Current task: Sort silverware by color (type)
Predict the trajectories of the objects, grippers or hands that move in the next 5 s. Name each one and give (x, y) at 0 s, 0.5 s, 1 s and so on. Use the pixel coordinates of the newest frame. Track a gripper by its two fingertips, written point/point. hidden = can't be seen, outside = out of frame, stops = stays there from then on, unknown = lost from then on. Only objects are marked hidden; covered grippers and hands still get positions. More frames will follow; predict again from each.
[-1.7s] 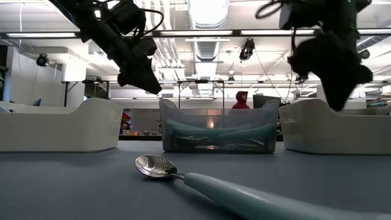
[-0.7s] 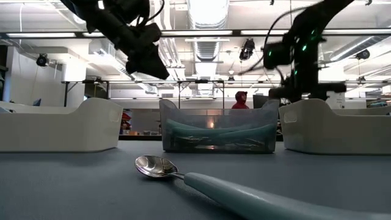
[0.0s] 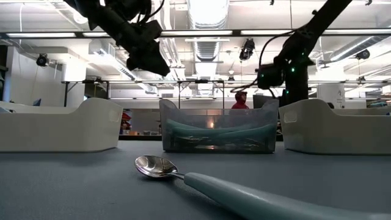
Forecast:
metal spoon with teal handle: hidden hidden hidden (238, 93) (224, 80) (216, 71) (213, 68) (206, 69) (163, 76) (114, 79) (57, 73)
robot's left gripper: (167, 75)/(169, 72) (167, 75)/(169, 73) (167, 75)/(169, 72) (187, 75)/(189, 72) (201, 67)/(203, 64) (206, 65)/(208, 61) (208, 60)/(209, 56) (209, 57)/(209, 57) (194, 61)/(194, 61) (132, 75)/(132, 75) (86, 72)/(86, 71)
robot's right gripper: (295, 142)/(303, 141) (299, 147)/(306, 146) (295, 144)/(296, 144) (234, 93)/(235, 94) (221, 80)/(222, 81) (215, 73)/(216, 74) (212, 69)/(213, 70) (212, 68)/(212, 69) (214, 73)/(216, 74) (218, 77)/(219, 79) (225, 84)/(227, 86)

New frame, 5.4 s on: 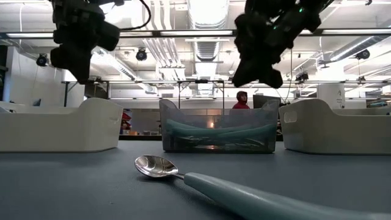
metal spoon with teal handle: (260, 196) (260, 196) (260, 196) (260, 196) (244, 190) (225, 182) (156, 111) (136, 47) (87, 80) hidden hidden
robot's left gripper: (83, 84)/(85, 80) (118, 59)/(113, 44) (151, 82)/(129, 80) (147, 128)/(131, 130) (189, 187)/(171, 194) (141, 200)/(140, 200) (131, 108)/(131, 108) (127, 49)/(127, 49) (74, 86)/(74, 86) (65, 96)/(63, 96) (79, 67)/(78, 65)
robot's right gripper: (233, 85)/(234, 87) (241, 65)/(241, 68) (244, 65)/(245, 68) (289, 91)/(291, 93) (298, 88)/(299, 90) (300, 87)/(301, 89) (309, 80)/(309, 83) (308, 61)/(308, 64) (304, 86)/(304, 88) (284, 58)/(285, 60) (276, 39)/(276, 42)

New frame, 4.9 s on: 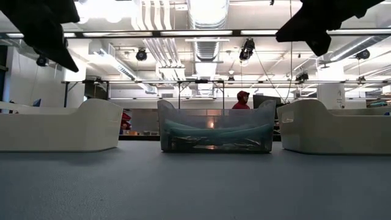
robot's left gripper: (78, 73)/(78, 72) (73, 50)/(72, 48) (95, 41)/(94, 39) (99, 47)/(98, 44) (99, 53)/(98, 50) (100, 51)/(99, 48) (100, 41)/(99, 38) (100, 42)/(99, 39) (99, 41)/(97, 38) (95, 38)/(94, 35) (95, 38)/(94, 35)
robot's right gripper: (277, 36)/(277, 39) (273, 49)/(273, 51) (277, 52)/(277, 55) (276, 78)/(276, 80) (274, 98)/(275, 100) (268, 87)/(270, 88) (251, 49)/(253, 51) (240, 9)/(241, 12) outside outside/(254, 0) (286, 28)/(287, 31)

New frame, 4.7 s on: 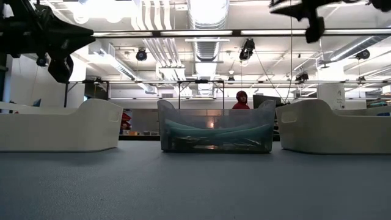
robot's left gripper: (95, 38)/(94, 35) (95, 40)/(94, 36) (96, 43)/(95, 40) (97, 47)/(96, 44) stops
robot's right gripper: (267, 7)/(268, 10) (295, 41)/(296, 43) (312, 43)/(312, 46) (310, 50)/(311, 53) stops

